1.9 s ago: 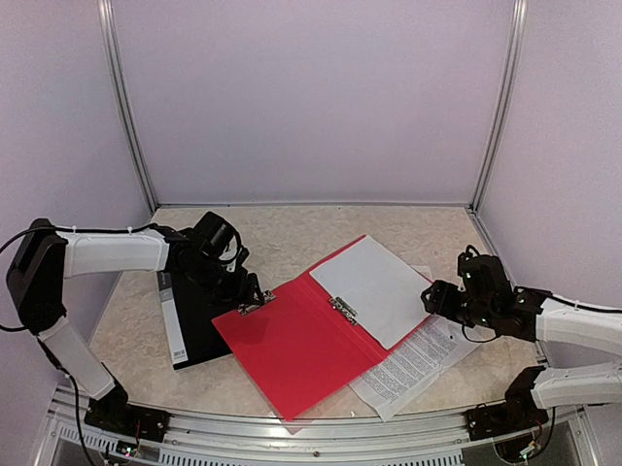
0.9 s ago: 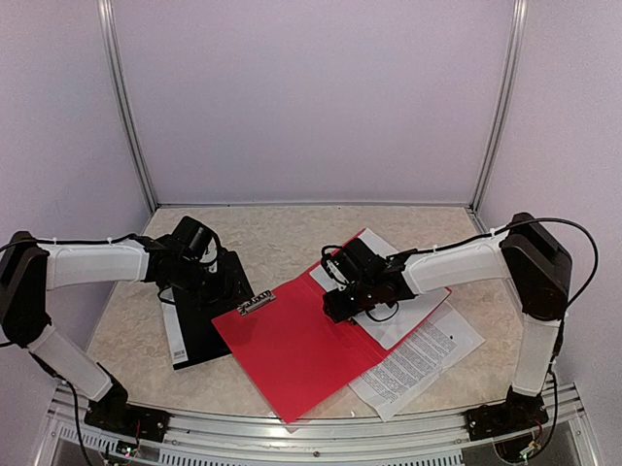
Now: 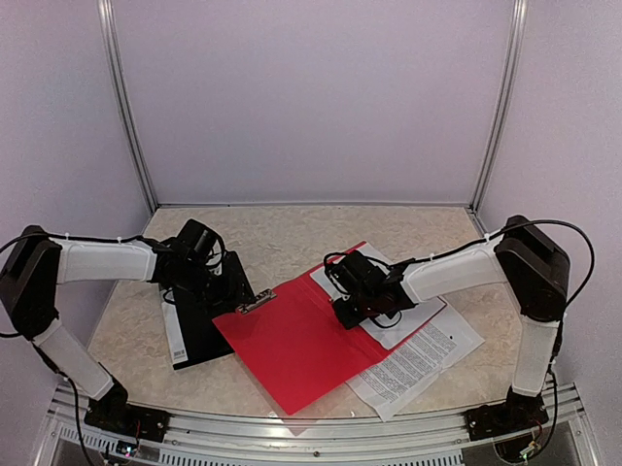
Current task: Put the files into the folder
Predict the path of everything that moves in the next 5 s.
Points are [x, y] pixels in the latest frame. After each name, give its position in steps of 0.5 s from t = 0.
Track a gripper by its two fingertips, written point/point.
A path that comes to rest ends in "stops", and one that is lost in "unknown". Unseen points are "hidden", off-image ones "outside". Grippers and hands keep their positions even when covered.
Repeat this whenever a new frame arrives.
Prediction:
robot's left gripper: [235, 308]/[254, 300] [240, 310]/[251, 304] [235, 304]/[243, 299] [239, 305]/[242, 303] [239, 303]/[242, 300] [237, 297]/[239, 294] [239, 297]/[239, 296] [239, 303]/[240, 303] [243, 300]/[244, 299] [249, 298]/[250, 297] [257, 296]/[257, 296]

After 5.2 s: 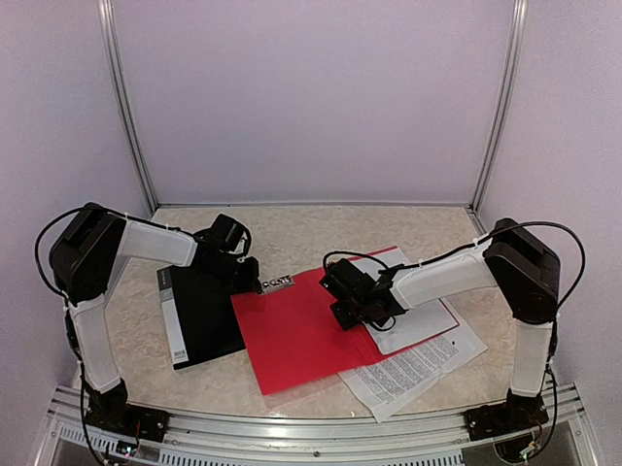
red folder with white sheet: [337, 317] [338, 318] [336, 323] [335, 321] [335, 321] [336, 321] [338, 321] [339, 321] [341, 321] [341, 324] [346, 327]
printed paper sheets: [406, 349] [409, 348] [417, 339] [414, 342] [413, 344] [413, 344] [412, 345] [412, 346] [412, 346] [419, 343] [426, 342]
robot's left gripper: [257, 296]/[258, 296] [258, 295]/[259, 294] [253, 300]/[254, 300] [254, 290]/[255, 290] [254, 294]/[255, 294] [254, 295]/[255, 294] [255, 302]/[255, 302] [258, 305]/[258, 304] [258, 306]/[259, 306] [256, 305]/[257, 305] [259, 312]/[259, 311]
robot's right gripper: [347, 309]/[349, 307] [350, 308]/[351, 308] [349, 310]/[349, 310] [349, 310]/[349, 310] [348, 311]/[348, 310] [348, 311]/[348, 311] [348, 311]/[348, 311] [348, 311]/[349, 311] [350, 311]/[351, 310] [352, 311]/[352, 311] [335, 313]/[350, 301]

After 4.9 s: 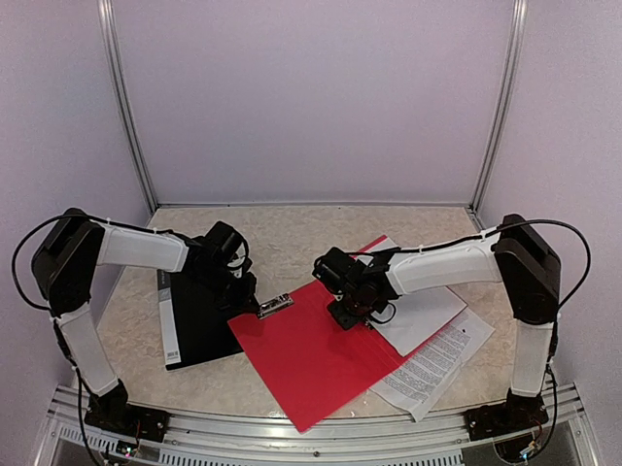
red folder with white sheet: [345, 327] [352, 328] [352, 328] [352, 328] [352, 327] [352, 327] [356, 325] [359, 324] stops
robot's left gripper: [258, 311]/[258, 311] [264, 312]/[265, 312] [265, 312]/[265, 312] [264, 312]/[264, 312] [263, 312]/[263, 312] [263, 312]/[264, 312] [267, 314]/[267, 314] [269, 318]/[270, 318] [271, 323]/[272, 323] stops
robot's right gripper: [339, 316]/[353, 305] [299, 297]/[315, 287] [285, 307]/[299, 299] [287, 305]/[293, 302] [291, 303]/[292, 302] [293, 302]/[294, 301] [302, 303]/[306, 302] [311, 301]/[313, 300] [312, 298]/[319, 295] [294, 312]/[301, 308] [290, 309]/[295, 305]

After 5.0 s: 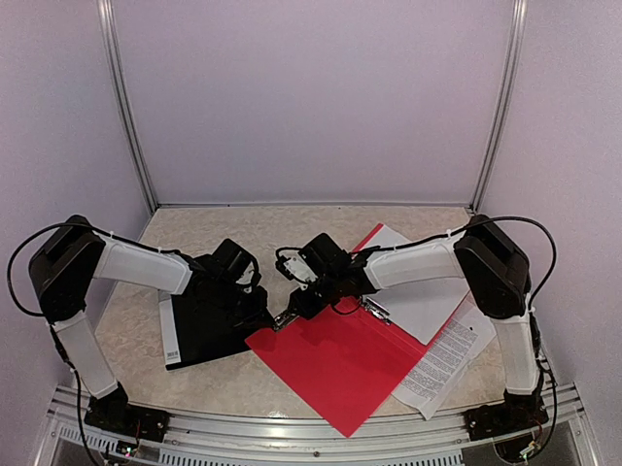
red folder with white sheet: [363, 326] [362, 326] [361, 327] [361, 327] [361, 327] [361, 327] [361, 316] [362, 303] [364, 307] [366, 311] [367, 313]
printed paper sheets: [436, 339] [436, 339] [435, 340] [435, 340] [435, 340] [435, 340] [434, 332] [434, 321] [439, 324] [443, 327] [445, 328]
robot's left gripper: [272, 324]/[273, 324] [271, 323]/[272, 323] [270, 322]/[270, 321] [269, 323]/[270, 323] [269, 324]/[270, 324] [270, 324]/[271, 324] [275, 325]/[276, 325] [276, 326]/[276, 325] [276, 330]/[276, 330] [282, 329]/[287, 327] [275, 309]/[290, 304]
robot's right gripper: [290, 310]/[295, 306] [290, 311]/[293, 308] [291, 311]/[292, 311] [292, 311]/[292, 311] [292, 312]/[292, 312] [292, 313]/[292, 313] [293, 313]/[293, 313] [291, 310]/[291, 310] [303, 320]/[310, 315] [310, 318]/[317, 313] [316, 321]/[323, 316]

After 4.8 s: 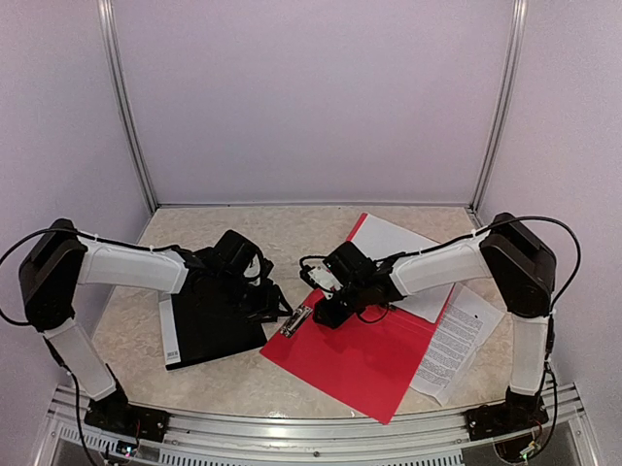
red folder with white sheet: [367, 313] [367, 313] [361, 298] [354, 287] stops
printed paper sheets: [445, 328] [445, 328] [438, 316] [435, 307] stops
robot's left gripper: [277, 318]/[292, 312] [281, 315]/[294, 310] [286, 326]/[291, 324] [292, 331]/[297, 329] [291, 293]/[302, 291] [281, 311]/[293, 309] [290, 308]/[296, 307] [293, 309]/[295, 309] stops
robot's right gripper: [315, 319]/[321, 314] [313, 320]/[319, 317] [305, 313]/[307, 313] [307, 310]/[308, 310] [323, 317]/[328, 314] [320, 321]/[326, 319] [317, 324]/[322, 321] [309, 333]/[315, 329] [301, 328]/[307, 326] [298, 329]/[304, 329] [298, 333]/[302, 333]

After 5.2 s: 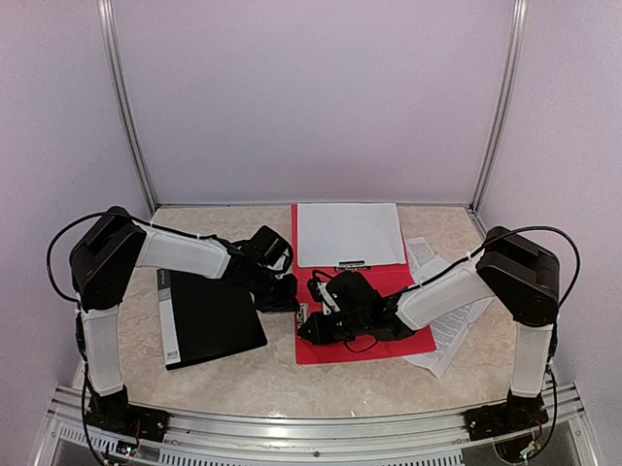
red folder with white sheet: [356, 285] [358, 289] [361, 291] [361, 291] [361, 291] [361, 293] [361, 295] [360, 295] [360, 294] [362, 298] [363, 299]
printed paper sheets: [436, 306] [441, 314] [444, 321] stops
robot's right gripper: [299, 333]/[301, 333] [296, 333]/[298, 333] [299, 332]/[299, 332] [304, 333]/[304, 333] [289, 332]/[295, 331] [289, 333]/[296, 332] [292, 332]/[294, 331] [300, 332]/[300, 332] [299, 333]/[308, 324] [296, 347]/[298, 339] [293, 342]/[294, 333]

